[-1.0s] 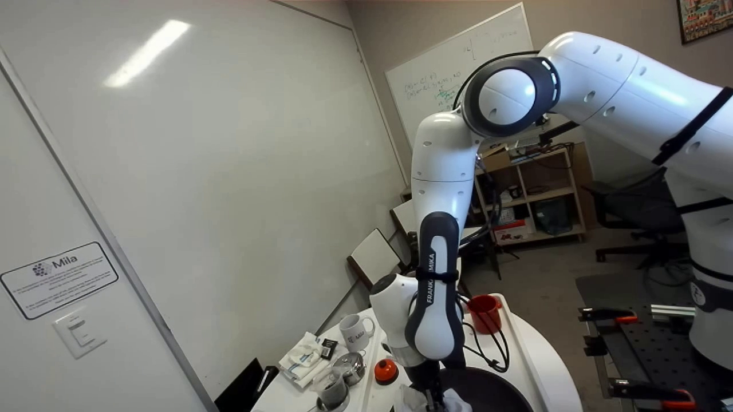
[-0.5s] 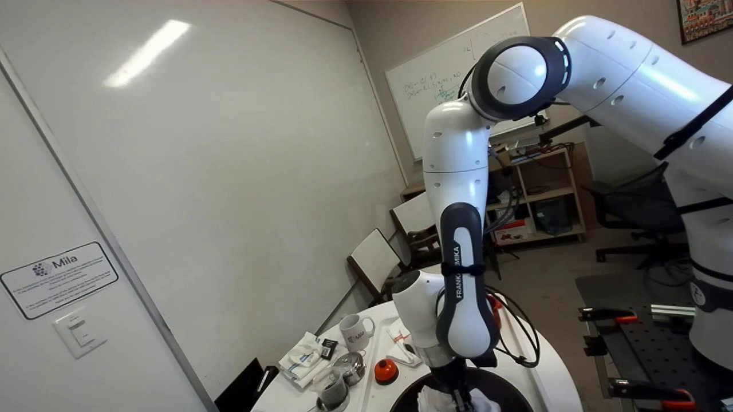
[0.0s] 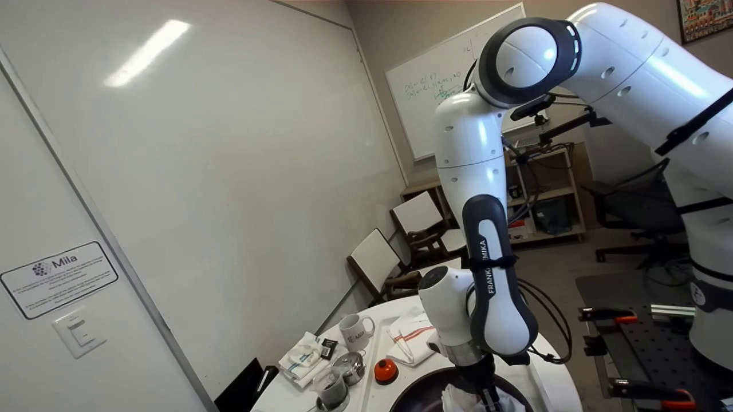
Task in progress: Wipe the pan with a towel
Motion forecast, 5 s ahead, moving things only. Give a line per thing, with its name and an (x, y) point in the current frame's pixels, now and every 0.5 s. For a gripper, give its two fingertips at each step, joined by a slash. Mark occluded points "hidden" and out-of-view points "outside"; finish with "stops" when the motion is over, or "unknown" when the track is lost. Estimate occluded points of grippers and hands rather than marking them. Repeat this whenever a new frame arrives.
crumpled white towel with red stripes: (479, 406) (479, 407) (462, 411) (434, 411) (415, 411) (421, 391) (431, 369) (440, 348) (448, 343) (462, 345) (469, 349)
gripper: outside outside outside outside outside (421, 384)/(422, 388) (440, 355)/(441, 359) (450, 341)/(449, 344) (458, 339)/(457, 342) (475, 341)/(474, 345) (480, 342)/(478, 349)

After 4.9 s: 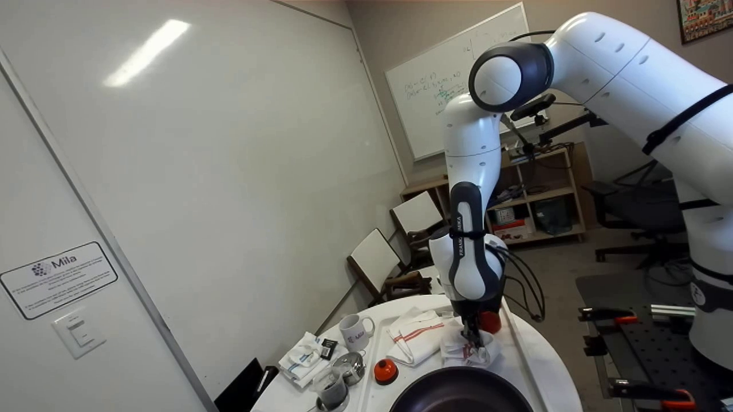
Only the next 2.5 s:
gripper: (480, 343)/(479, 347) (478, 340)/(475, 357) (472, 330)/(468, 355) (474, 322)/(470, 346) (479, 310)/(479, 335) (487, 309)/(492, 334)

